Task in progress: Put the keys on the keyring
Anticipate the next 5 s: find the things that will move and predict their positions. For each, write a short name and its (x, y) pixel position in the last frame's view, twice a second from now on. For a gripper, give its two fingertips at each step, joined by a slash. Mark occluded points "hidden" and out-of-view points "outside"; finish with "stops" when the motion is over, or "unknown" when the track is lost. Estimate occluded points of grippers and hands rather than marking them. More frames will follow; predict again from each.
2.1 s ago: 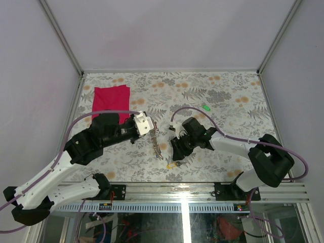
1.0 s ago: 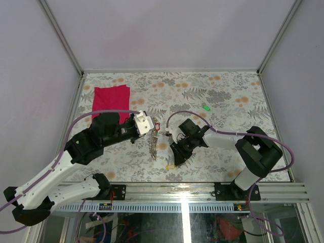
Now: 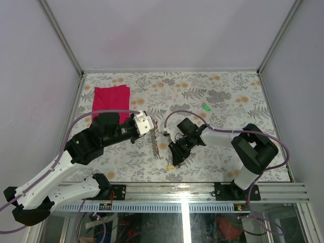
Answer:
key with yellow tag: (173, 167) (173, 167) (174, 168) (174, 168) (174, 167) (173, 160) (171, 140) (169, 121) (165, 121) (162, 123) (158, 125)
robot's right gripper: (174, 165)/(176, 162) (174, 166)/(176, 163) (175, 166)/(177, 163) (176, 167)/(178, 164) (177, 166)/(177, 166) (175, 158)/(175, 158) (175, 139)/(175, 139) (170, 116)/(170, 116) (163, 119)/(163, 119) (159, 122)/(159, 122) (158, 122)/(158, 122)

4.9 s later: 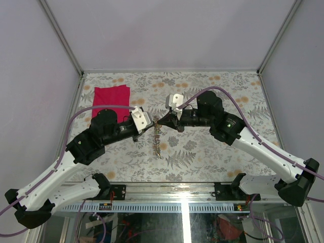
large metal keyring with clips and tags: (157, 138) (157, 137) (158, 137) (158, 137) (160, 144) (162, 149) (163, 149) (164, 148) (165, 148) (170, 146) (180, 143)
key with yellow tag: (158, 125) (158, 125) (157, 126) (158, 129) (161, 135) (163, 140) (164, 140) (164, 139) (165, 140) (172, 139) (184, 136)
robot's left gripper: (156, 124)/(156, 124) (155, 124)/(155, 124) (156, 124)/(156, 124) (157, 125)/(157, 125) (162, 131)/(162, 131) (162, 134)/(162, 134) (163, 135)/(163, 135) (164, 135)/(164, 135) (164, 133)/(164, 133) (160, 128)/(161, 133) (170, 125)/(171, 132)
robot's right gripper: (158, 122)/(158, 122) (159, 120)/(159, 120) (159, 122)/(159, 122) (164, 124)/(164, 121) (171, 130)/(172, 124) (169, 135)/(169, 126) (165, 135)/(165, 127) (165, 135)/(165, 131) (164, 134)/(164, 134) (168, 134)/(168, 134) (181, 129)/(181, 129)

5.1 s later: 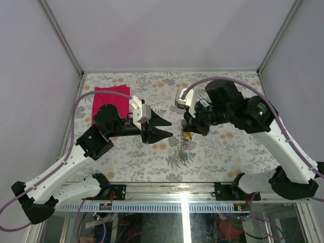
large metal keyring with clips and tags: (183, 142) (180, 144) (177, 146) (175, 148) (174, 148) (174, 144) (169, 142) (160, 144) (159, 147) (163, 143) (163, 141)
key with yellow tag: (188, 135) (187, 137) (186, 139) (184, 140) (179, 138) (176, 134) (171, 132) (163, 134) (163, 135) (163, 132) (165, 134)
robot's left gripper: (173, 126)/(174, 134) (178, 128)/(178, 136) (179, 129)/(179, 136) (180, 130)/(180, 135) (179, 133)/(179, 133) (177, 127)/(178, 127) (169, 128)/(169, 128) (162, 126)/(162, 126) stops
robot's right gripper: (184, 129)/(184, 129) (184, 133)/(184, 133) (183, 135)/(183, 135) (180, 135)/(180, 135) (179, 135)/(180, 132) (183, 130)/(186, 123) (178, 126)/(182, 121) (171, 122)/(174, 116) (168, 125)/(169, 120) (167, 127)/(167, 122) (166, 127)/(166, 126)

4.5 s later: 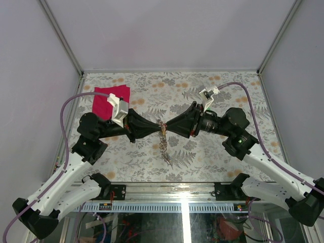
key with yellow tag: (164, 132) (165, 135) (164, 134) (162, 136) (165, 134) (164, 136) (163, 137) (164, 136) (163, 137) (168, 138) (172, 138)
robot's right gripper: (166, 127)/(167, 123) (166, 126)/(166, 126) (166, 127)/(166, 127) (164, 128)/(164, 128) (167, 126)/(168, 122) (173, 126)/(175, 120) (168, 130)/(168, 124) (163, 130)/(164, 125) (162, 129)/(162, 129) (166, 131)/(166, 131) (172, 126)/(172, 126)

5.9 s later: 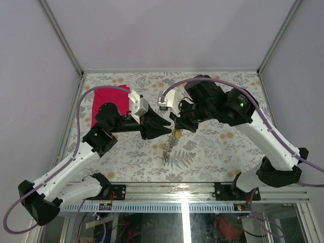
key with yellow tag: (178, 133) (178, 133) (176, 134) (174, 132) (165, 139) (168, 138) (170, 136) (171, 137) (170, 140) stops
robot's left gripper: (172, 125)/(172, 130) (173, 125)/(174, 128) (174, 127)/(174, 127) (173, 126)/(173, 126) (171, 128)/(171, 128) stops
robot's right gripper: (176, 127)/(176, 127) (175, 127)/(175, 127) (175, 129)/(175, 126) (187, 127)/(191, 119) (175, 134)/(178, 124) (174, 136)/(178, 125) (181, 128)/(180, 120) (177, 132)/(176, 126) (172, 134)/(172, 134) (173, 134)/(173, 134) (171, 133)/(171, 133)

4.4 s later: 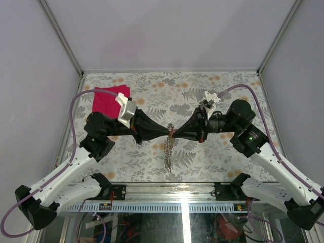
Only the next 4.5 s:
key with yellow tag: (171, 140) (169, 140) (172, 136) (172, 138) (172, 140) (174, 138) (176, 138) stops
robot's left gripper: (170, 131)/(170, 131) (170, 130)/(170, 130) (170, 129)/(170, 129) (170, 130)/(170, 130) (171, 130)/(171, 130) (171, 129)/(171, 130) (171, 126)/(170, 130) (172, 128)/(172, 132) (173, 131)/(173, 135) (174, 132)/(174, 136)
robot's right gripper: (173, 134)/(173, 134) (171, 133)/(171, 133) (175, 135)/(175, 127) (177, 130)/(177, 123) (172, 134)/(172, 129) (171, 130)/(171, 130) (179, 130)/(179, 130) (179, 133)/(179, 133) (178, 134)/(178, 134) (176, 135)/(176, 135)

